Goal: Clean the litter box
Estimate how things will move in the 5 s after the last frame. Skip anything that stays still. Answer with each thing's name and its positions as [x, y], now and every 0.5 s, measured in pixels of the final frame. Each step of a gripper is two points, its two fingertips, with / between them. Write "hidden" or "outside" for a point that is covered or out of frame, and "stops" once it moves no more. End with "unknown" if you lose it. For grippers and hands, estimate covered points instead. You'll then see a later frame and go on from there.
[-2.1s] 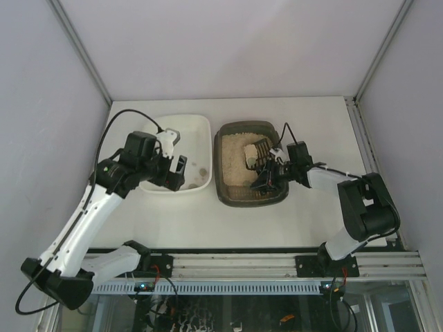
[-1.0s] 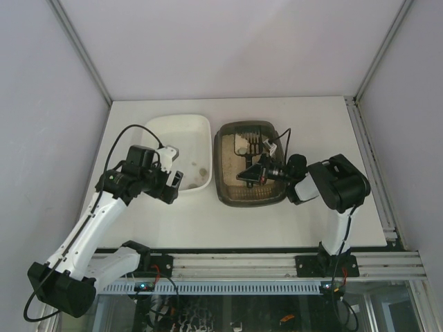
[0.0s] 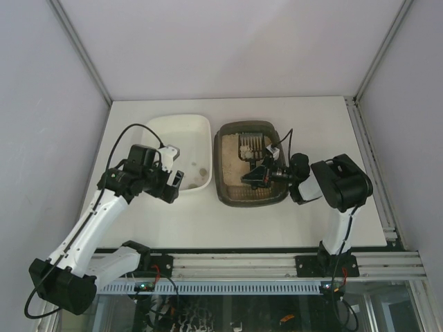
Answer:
black slotted litter scoop: [252, 154] [252, 155] [251, 152] [252, 151] [256, 152] [261, 147] [240, 135] [213, 134] [193, 146] [218, 146] [264, 146]
grey-green litter clump: [248, 154] [244, 156] [242, 153] [255, 148] [258, 147] [261, 140] [237, 137] [204, 130] [186, 154] [188, 180] [189, 179]
robot's left gripper: [157, 184]/[177, 195] [157, 185]/[177, 195] [157, 185]/[177, 195] [157, 185]/[178, 195] [158, 185]/[178, 195] [145, 180]/[168, 186] [133, 173]/[156, 175] [126, 169]/[150, 170] [119, 170]/[142, 170] [123, 168]/[147, 168] [151, 145]/[173, 147]
robot's right gripper: [241, 178]/[241, 178] [242, 180]/[243, 181] [241, 172]/[241, 173] [241, 174]/[241, 175] [245, 172]/[245, 173] [246, 174]/[246, 175] [229, 159]/[230, 160] [217, 169]/[219, 169] [208, 179]/[209, 178] [219, 169]/[221, 168] [272, 181]/[274, 181]

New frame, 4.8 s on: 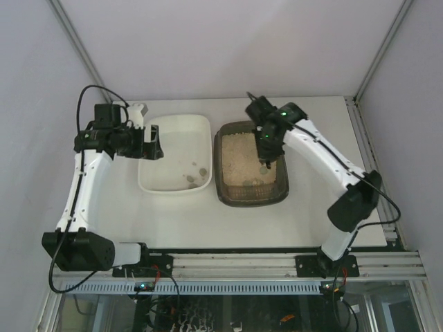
black slotted litter scoop: [262, 141] [268, 157] [269, 162] [266, 161] [263, 159] [257, 150] [255, 151] [252, 153] [251, 152] [255, 158] [255, 149]
robot's left gripper: [140, 152]/[162, 154] [163, 146]/[185, 148] [168, 145]/[191, 145] [160, 146]/[184, 146] [159, 146]/[183, 146] [158, 147]/[183, 146] [159, 148]/[183, 148] [157, 153]/[181, 153] [156, 154]/[181, 154] [154, 156]/[178, 157] [145, 164]/[171, 167]
robot's right gripper: [263, 164]/[265, 164] [267, 196]/[269, 197] [267, 194]/[269, 195] [264, 190]/[266, 190] [259, 186]/[261, 186] [250, 174]/[252, 175] [246, 178]/[247, 179] [241, 180]/[242, 181] [243, 180]/[244, 180] [247, 185]/[248, 186] [243, 176]/[244, 176]

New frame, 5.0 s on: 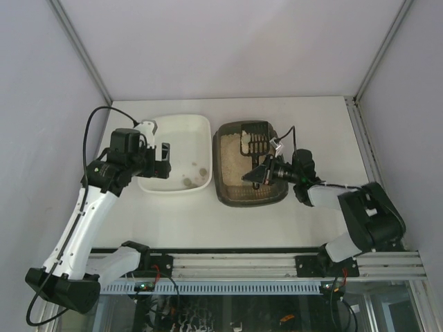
black slotted litter scoop: [255, 147] [248, 149] [259, 146] [253, 150] [248, 151] [247, 148] [223, 142] [199, 139] [192, 146] [218, 130] [298, 104]
grey-green litter clump: hidden [243, 151] [252, 146] [250, 149] [241, 150] [249, 147] [216, 146] [200, 139] hidden [197, 164] [197, 164]
robot's left gripper: [144, 164]/[169, 167] [133, 171]/[160, 174] [121, 174]/[148, 173] [127, 178]/[153, 177] [131, 177]/[157, 178] [136, 179]/[160, 179] [131, 177]/[156, 175] [133, 179]/[157, 176] [131, 179]/[155, 176] [137, 173]/[163, 173] [197, 141]/[221, 137]
robot's right gripper: [242, 177]/[243, 177] [234, 177]/[234, 177] [245, 172]/[245, 173] [238, 174]/[238, 175] [237, 172]/[237, 172] [233, 172]/[233, 173] [216, 166]/[216, 167] [204, 171]/[206, 170] [214, 167]/[215, 166] [227, 149]/[229, 148] [281, 149]/[283, 149]

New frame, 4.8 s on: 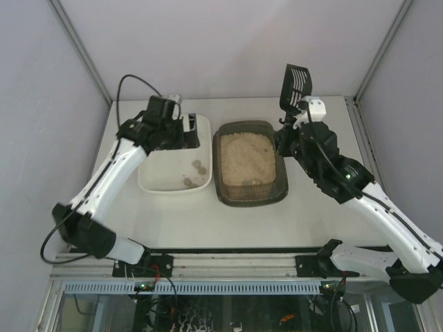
black slotted litter scoop: [293, 97] [307, 117] [310, 126] [310, 130] [316, 134] [335, 140] [354, 146] [365, 157] [375, 163] [380, 164] [340, 150]
dark litter box with sand: [250, 164] [250, 164] [250, 164] [250, 164] [251, 168] [255, 177] [258, 187] [255, 190] [257, 187] stops
grey-green litter clump: [247, 184] [247, 184] [247, 184] [247, 184] [246, 186] [242, 192] [239, 198] [234, 189] [237, 179] [239, 175] [239, 175]
robot's left gripper: [174, 146]/[199, 144] [213, 139]/[236, 137] [211, 146]/[233, 144] [218, 139]/[235, 140] [217, 141]/[223, 142] [226, 140]/[228, 142] [259, 148]/[260, 151] [279, 158]/[278, 160] [290, 161]/[289, 164] [305, 142]/[301, 166] [257, 99]/[274, 118]
robot's right gripper: [273, 135]/[275, 135] [290, 158]/[292, 158] [291, 161]/[293, 162] [290, 163]/[292, 163] [288, 165]/[290, 165] [291, 164]/[292, 164] [318, 172]/[320, 172] [330, 183]/[331, 184] [337, 186]/[339, 187] [341, 187]/[342, 188] [312, 176]/[314, 176]

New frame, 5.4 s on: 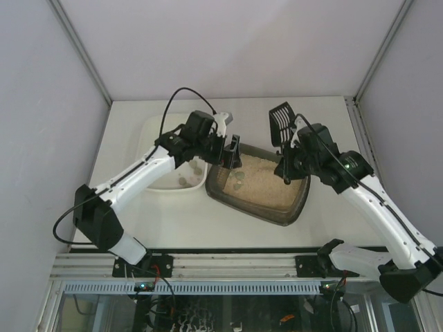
black slotted litter scoop: [283, 133] [264, 150] [262, 169] [257, 171] [252, 173] [243, 176] [242, 178] [251, 174] [264, 179] [271, 174] [279, 169]
grey-green litter clump: [239, 175] [239, 175] [239, 175] [239, 175] [239, 175] [238, 175] hidden [244, 170] [253, 175] [261, 173] [270, 171]
robot's left gripper: [221, 157]/[240, 163] [198, 156]/[219, 163] [225, 162]/[243, 162] [213, 157]/[230, 155] [201, 161]/[218, 159] [172, 158]/[190, 157] [164, 165]/[182, 162] [165, 169]/[183, 165] [162, 169]/[181, 165] [159, 171]/[179, 167] [158, 171]/[178, 167]
robot's right gripper: [278, 171]/[280, 171] [262, 187]/[263, 187] [259, 197]/[261, 197] [260, 200]/[262, 200] [253, 204]/[254, 205] [240, 203]/[242, 203] [237, 202]/[238, 203] [248, 198]/[250, 199] [261, 215]/[262, 215] [259, 206]/[260, 206] [258, 199]/[258, 199]

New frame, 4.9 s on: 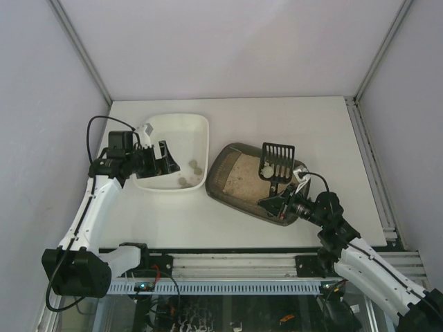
black slotted litter scoop: [276, 170] [282, 169] [264, 177] [261, 176] [258, 174] [265, 166] [253, 144] [222, 144] [191, 144] [245, 119] [266, 151]
grey-green litter clump: [267, 172] [271, 171] [254, 178] [260, 171] [267, 165] [262, 166] [248, 148] hidden hidden [177, 186] [176, 186]
robot's left gripper: [158, 171]/[178, 168] [158, 172]/[178, 168] [158, 173]/[178, 169] [158, 173]/[178, 170] [158, 173]/[178, 170] [157, 173]/[178, 169] [140, 158]/[164, 156] [124, 164]/[145, 154] [124, 167]/[145, 157] [131, 165]/[155, 160] [190, 171]/[212, 178]
robot's right gripper: [257, 202]/[257, 201] [266, 195]/[267, 195] [247, 204]/[247, 204] [245, 195]/[244, 195] [244, 202]/[244, 203] [249, 204]/[250, 205] [239, 177]/[240, 178] [176, 162]/[178, 162] [203, 175]/[204, 174] [236, 140]/[238, 140] [278, 197]/[280, 197]

